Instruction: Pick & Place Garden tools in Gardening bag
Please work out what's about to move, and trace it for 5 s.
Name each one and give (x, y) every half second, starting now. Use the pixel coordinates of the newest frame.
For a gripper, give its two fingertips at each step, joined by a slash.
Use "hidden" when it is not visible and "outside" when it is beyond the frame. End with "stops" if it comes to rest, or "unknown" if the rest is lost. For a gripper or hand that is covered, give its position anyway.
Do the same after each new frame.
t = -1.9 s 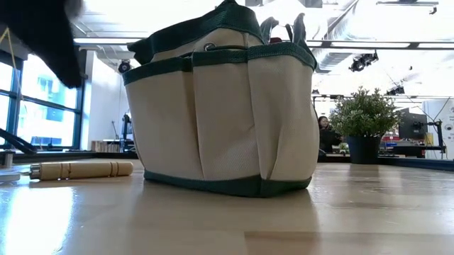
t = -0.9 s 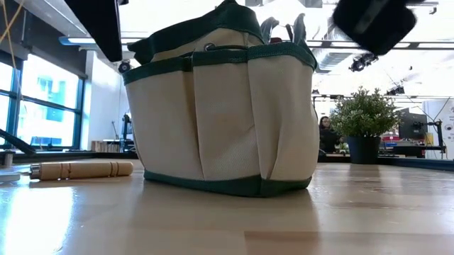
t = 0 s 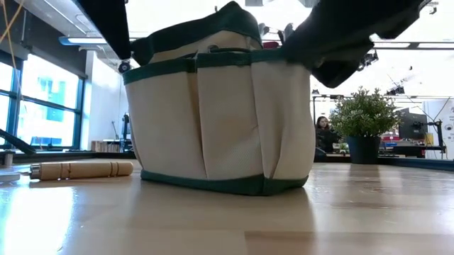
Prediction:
beige and green gardening bag: (223, 110) (223, 113) (227, 112) (227, 112) (227, 112) (228, 112) (242, 111) (256, 110) stops
left gripper: (122, 59)/(129, 57) (125, 42)/(133, 40) (122, 25)/(132, 22) (79, 46)/(87, 45) (110, 74)/(116, 73) (121, 106)/(126, 105) (163, 127)/(168, 126) (167, 109)/(173, 108) (129, 83)/(135, 83) (159, 65)/(163, 64) (202, 51)/(206, 49)
right gripper: (281, 51)/(285, 59) (293, 88)/(299, 96) (319, 108)/(323, 113) (354, 55)/(359, 60) outside (284, 76)/(288, 83) (296, 95)/(301, 101) (317, 98)/(321, 103) outside outside outside

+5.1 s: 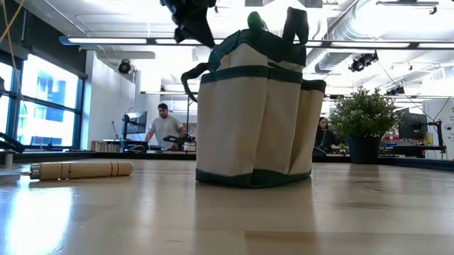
left gripper: (211, 48)/(215, 47) (216, 48)/(220, 46) (220, 66)/(225, 64) (223, 85)/(231, 81) (227, 105)/(236, 102) (230, 125)/(242, 123) (235, 133)/(248, 131) (239, 142)/(251, 140) (240, 147)/(251, 146) (241, 150)/(250, 149) (241, 153)/(249, 152)

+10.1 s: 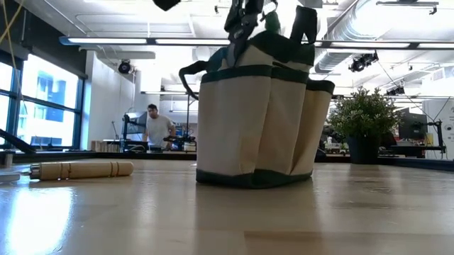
dark pruning shears: (245, 16) (238, 17) (241, 30) (246, 27) (250, 24) (251, 23) (242, 26) (243, 23) (250, 19) (246, 16) (221, 4)

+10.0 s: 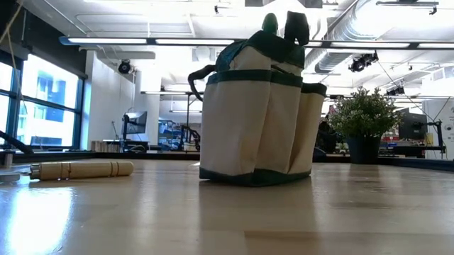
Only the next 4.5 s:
dark pruning shears: hidden hidden hidden (188, 4) (194, 5) (198, 11) (207, 13) (214, 16) (209, 23) (213, 27)

